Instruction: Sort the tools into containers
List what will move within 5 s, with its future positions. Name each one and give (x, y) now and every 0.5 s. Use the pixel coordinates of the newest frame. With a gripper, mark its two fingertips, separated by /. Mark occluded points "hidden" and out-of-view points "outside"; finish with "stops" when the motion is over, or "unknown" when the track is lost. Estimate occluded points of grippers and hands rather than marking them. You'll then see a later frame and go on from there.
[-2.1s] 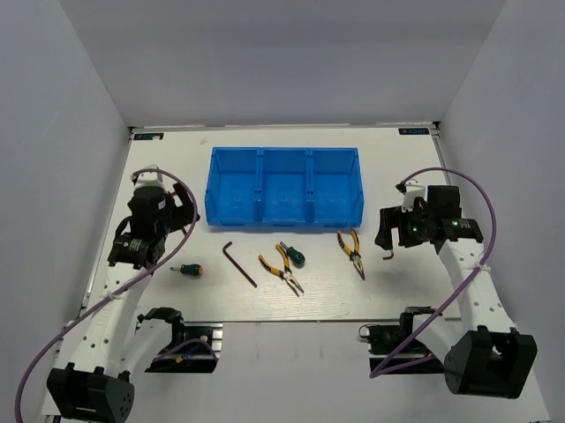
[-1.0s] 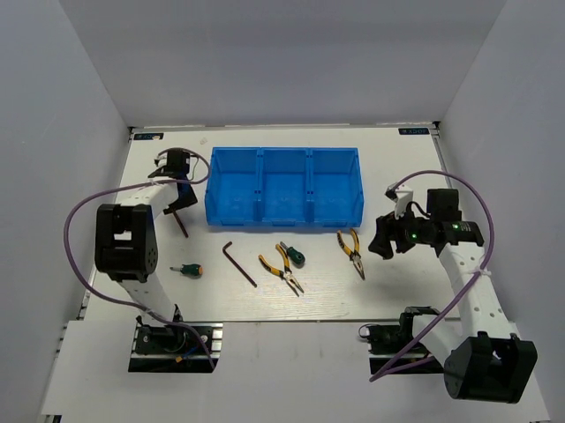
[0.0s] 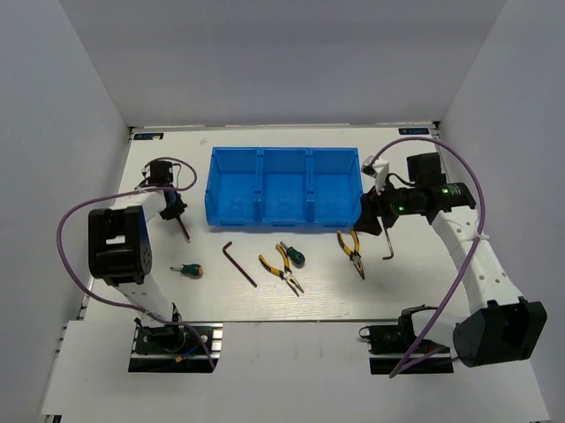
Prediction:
large dark hex key: (180, 219) (201, 180) (232, 176) (240, 194) stops
brown hex key: (238, 263) (238, 263) (238, 263) (238, 263) (238, 263) (239, 264) (241, 262) (246, 238) (235, 185) stops
robot's left gripper: (176, 215)/(177, 214) (197, 175)/(199, 174) (229, 173)/(235, 172) (200, 159)/(218, 154) (163, 232)/(184, 217) (154, 250)/(175, 233) (150, 257)/(172, 239) (161, 265)/(182, 249) (166, 264)/(186, 248) (173, 257)/(192, 244) (210, 241)/(210, 241)
robot's right gripper: (354, 227)/(364, 215) (334, 236)/(334, 236) (300, 242)/(304, 232) (268, 255)/(271, 244) (241, 279)/(247, 262) (238, 269)/(240, 263) (240, 267)/(240, 267) (244, 242)/(244, 242) (233, 174)/(233, 174) (226, 180)/(237, 173) (314, 176)/(314, 176)

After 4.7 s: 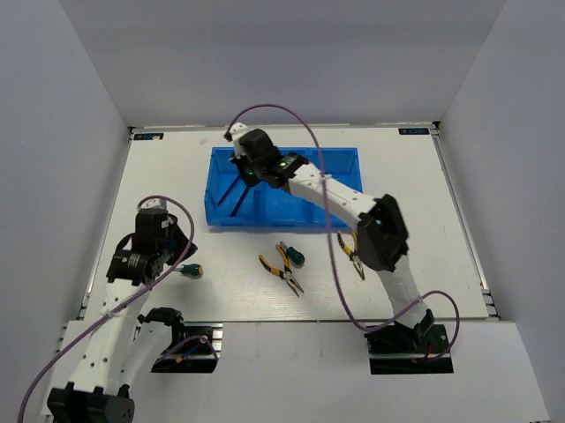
thin copper hex key: hidden (388, 238) (388, 238) (388, 238) (388, 236) (385, 226) (375, 213) (306, 190) (237, 175) (236, 184) (236, 189)
robot's left gripper: (195, 247)/(195, 247) (209, 240)/(222, 237) (207, 248)/(223, 244) (207, 249)/(223, 244) (206, 250)/(222, 244) (206, 247)/(222, 241) (206, 246)/(222, 239) (195, 256)/(210, 244) (187, 267)/(198, 250) (187, 277)/(197, 261) (190, 282)/(197, 271)
robot's right gripper: (245, 175)/(245, 175) (355, 207)/(358, 205) (379, 245)/(387, 242) (386, 247)/(393, 245) (387, 241)/(393, 239) (389, 238)/(389, 238) (382, 215)/(382, 215) (290, 187)/(290, 187) (239, 176)/(239, 176) (238, 176)/(247, 174) (287, 205)/(296, 196)

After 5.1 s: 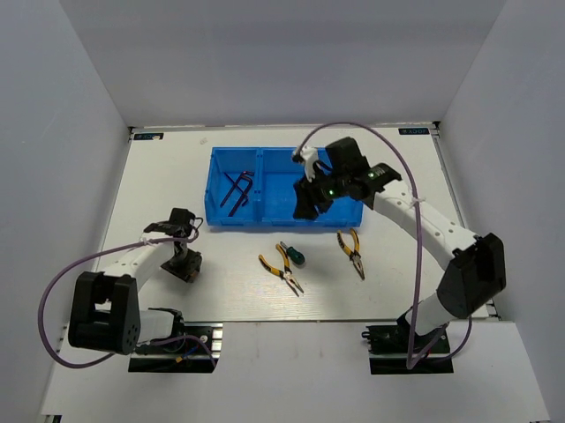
green stubby screwdriver with orange cap: (186, 271) (190, 244) (265, 161) (288, 194) (289, 196) (282, 194) (275, 193) (274, 193) (277, 197) (274, 194) hidden
green stubby screwdriver: (293, 254) (293, 254) (293, 254) (293, 254) (293, 254) hidden hidden hidden (286, 206) (281, 202) hidden
yellow-handled pliers with open jaws: (282, 270) (282, 270) (282, 270) (282, 270) (282, 270) (282, 270) (282, 270) (282, 270) (282, 270) (285, 279) (321, 227)
robot's left gripper: (191, 279)/(196, 271) (195, 252)/(202, 244) (263, 179)/(270, 178) (276, 187)/(289, 187) (245, 167)/(265, 167) (222, 230)/(244, 227) (239, 261)/(261, 258) (250, 272)/(268, 268) (259, 270)/(277, 264) (273, 269)/(277, 268) (303, 227)/(306, 226)
robot's right gripper: (294, 215)/(302, 206) (316, 248)/(321, 240) (323, 243)/(323, 242) (314, 247)/(323, 237) (296, 259)/(305, 247) (296, 262)/(304, 250) (295, 257)/(301, 250) (279, 205)/(286, 197) (293, 200)/(305, 189) (341, 203)/(355, 195) (364, 257)/(380, 249)

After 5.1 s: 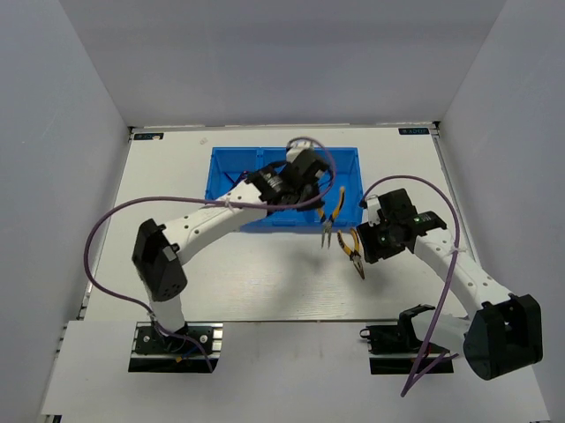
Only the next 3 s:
yellow-handled pliers with open jaws: (328, 216) (335, 188) (319, 190) stops
yellow-handled needle-nose pliers: (352, 252) (352, 252) (352, 252) (353, 252) (353, 256) (348, 245) (339, 204)
robot's left gripper: (315, 203)/(319, 203) (322, 180)/(325, 179) (314, 159)/(342, 159) (243, 189)/(275, 186) (221, 237)/(250, 230) (216, 243)/(246, 235) (213, 250)/(242, 242)
robot's right gripper: (367, 259)/(381, 253) (372, 249)/(385, 246) (359, 256)/(372, 253) (354, 241)/(364, 240) (360, 246)/(360, 246) (348, 234)/(350, 234) (334, 182)/(338, 182)

